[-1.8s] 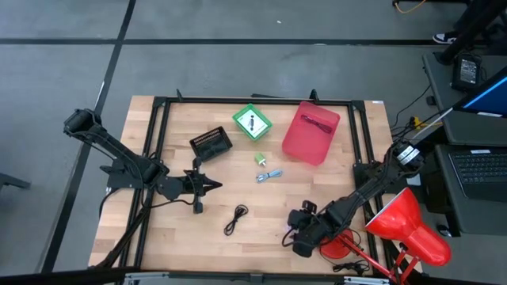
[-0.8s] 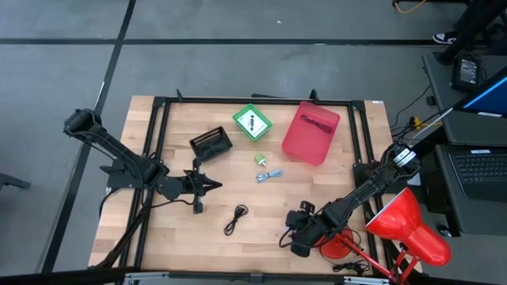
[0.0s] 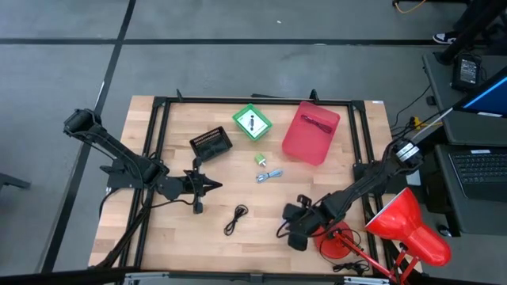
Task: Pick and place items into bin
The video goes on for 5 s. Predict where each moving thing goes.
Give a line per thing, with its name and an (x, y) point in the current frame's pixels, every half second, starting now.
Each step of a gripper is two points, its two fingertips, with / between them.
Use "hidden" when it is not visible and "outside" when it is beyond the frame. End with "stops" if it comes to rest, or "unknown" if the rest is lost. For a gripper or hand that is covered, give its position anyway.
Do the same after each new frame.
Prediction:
pink charger block: hidden (277, 192) (260, 182) (248, 166) (244, 153) (243, 146) stops
robot's left gripper: (222, 185)/(222, 185) (222, 184)/(222, 184) (222, 181)/(222, 181) (222, 178)/(222, 183) (224, 160)/(228, 172) (230, 147)/(236, 158) (235, 143)/(241, 154) (240, 139)/(246, 150) stops
robot's right gripper: (287, 227)/(288, 223) (277, 196)/(278, 191) (262, 184)/(263, 179) (247, 172)/(249, 167) (245, 157)/(247, 152) (244, 151)/(246, 147) stops

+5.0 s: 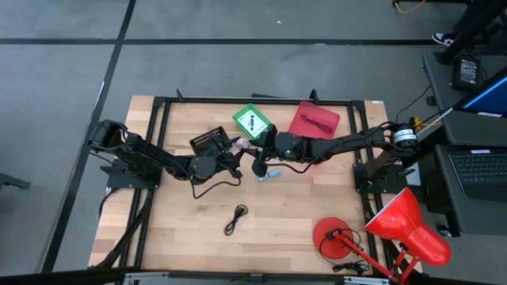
pink charger block: (242, 143) (234, 145) (226, 146) (221, 147) (219, 149) (216, 148) (210, 144) (209, 139) hidden hidden hidden
robot's left gripper: (241, 138)/(246, 147) (235, 132)/(241, 141) (226, 136)/(232, 145) (217, 140)/(222, 150) (218, 144)/(224, 154) (215, 144)/(220, 153) (208, 142)/(213, 150) (205, 137)/(210, 145) (205, 137)/(210, 145) (206, 139)/(211, 147) (208, 142)/(213, 149)
robot's right gripper: (244, 148)/(245, 144) (243, 152)/(249, 138) (253, 160)/(256, 152) (255, 171)/(255, 171) (261, 173)/(261, 172) stops

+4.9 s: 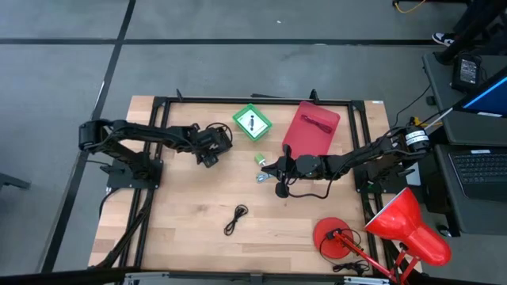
black coiled cable: (236, 219) (236, 219) (236, 219) (236, 219) (236, 219) (236, 219) (236, 219) (237, 219) (237, 219) (233, 219) (233, 208)
robot's left gripper: (208, 142)/(213, 150) (209, 141)/(214, 149) (212, 137)/(216, 146) (218, 146)/(220, 153) (222, 171)/(223, 180) (225, 193)/(227, 202) (230, 218)/(233, 226) (231, 220)/(235, 227) (227, 225)/(228, 226) (226, 220)/(226, 221) (225, 209)/(225, 210)

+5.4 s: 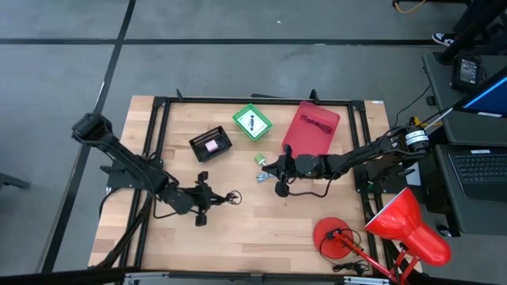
black coiled cable: (231, 198) (232, 192) (237, 180) (238, 177) (243, 171) (256, 182) (260, 183) stops
robot's left gripper: (225, 200)/(224, 201) (228, 192)/(228, 193) (236, 180)/(236, 181) (238, 178)/(238, 179) (244, 173)/(244, 174) (255, 183)/(255, 184) (259, 184)/(259, 185) (259, 185)/(259, 186) (259, 182)/(259, 187) (255, 177)/(256, 185) (242, 187)/(242, 194)
robot's right gripper: (263, 169)/(263, 169) (262, 174)/(262, 174) (262, 184)/(262, 184) (260, 186)/(260, 185) (258, 186)/(258, 181) (258, 187)/(257, 176) (258, 187)/(257, 176) (258, 186)/(258, 186) stops

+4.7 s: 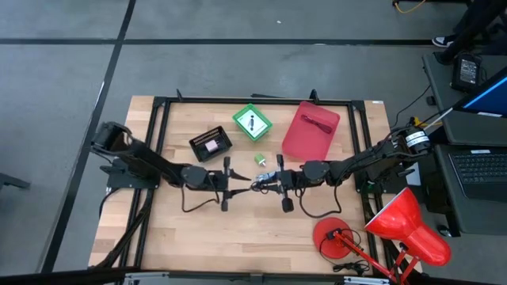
black coiled cable: (260, 187) (259, 183) (258, 178) (277, 161) (296, 144) (304, 133) (311, 131) (313, 135) (312, 138) stops
robot's left gripper: (252, 181)/(251, 189) (240, 189)/(239, 194) (238, 181)/(238, 181) (238, 180)/(238, 180) stops
robot's right gripper: (258, 187)/(258, 187) (258, 182)/(258, 182) (257, 178)/(257, 178) (266, 160)/(266, 160) (295, 145)/(295, 145) (305, 135)/(305, 135) (312, 134)/(312, 134) (317, 140)/(317, 140) (315, 140)/(317, 140) (313, 138)/(318, 136) (293, 137)/(293, 137)

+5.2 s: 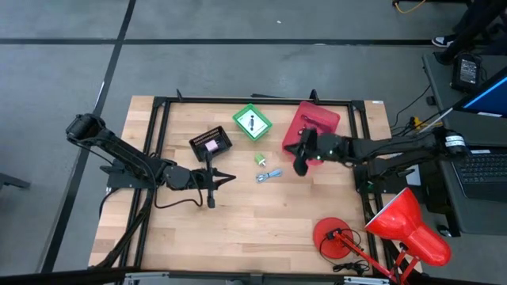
robot's left gripper: (236, 177)/(236, 177) (235, 180)/(235, 180) (235, 181)/(235, 181) (234, 181)/(234, 181) (232, 182)/(232, 182) (232, 182)/(232, 182) (232, 182)/(232, 182) (232, 182)/(232, 182) (232, 183)/(232, 183) (230, 189)/(230, 189) (233, 188)/(233, 188)
robot's right gripper: (285, 147)/(285, 147) (272, 177)/(272, 177) (273, 180)/(273, 180) (268, 179)/(268, 178) (271, 180)/(272, 172) (273, 180)/(274, 170) (274, 180)/(274, 177) (276, 180)/(276, 180) (279, 184)/(279, 184) (274, 185)/(274, 185) (273, 184)/(273, 184)

